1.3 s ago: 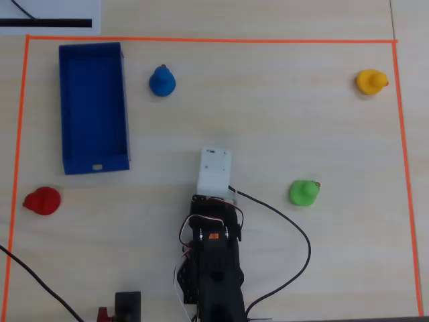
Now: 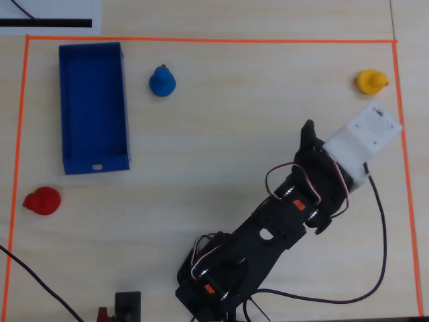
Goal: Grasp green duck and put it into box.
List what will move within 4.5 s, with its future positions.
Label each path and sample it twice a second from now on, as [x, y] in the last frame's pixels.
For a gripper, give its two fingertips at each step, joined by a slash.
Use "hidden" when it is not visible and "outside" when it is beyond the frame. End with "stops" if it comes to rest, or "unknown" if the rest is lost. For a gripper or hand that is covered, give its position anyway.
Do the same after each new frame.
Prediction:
green duck: hidden [304, 193] [304, 193] [304, 192] [299, 177] [217, 136] [113, 95] hidden hidden [112, 126]
gripper: [345, 150]/[319, 122] [366, 192]/[347, 163] [327, 206]/[308, 180] [310, 205]/[290, 180] [305, 196]/[301, 191] [224, 119]/[220, 115] [102, 103]/[95, 101] [112, 119]/[78, 110] [175, 90]/[175, 90] [199, 153]/[199, 153]

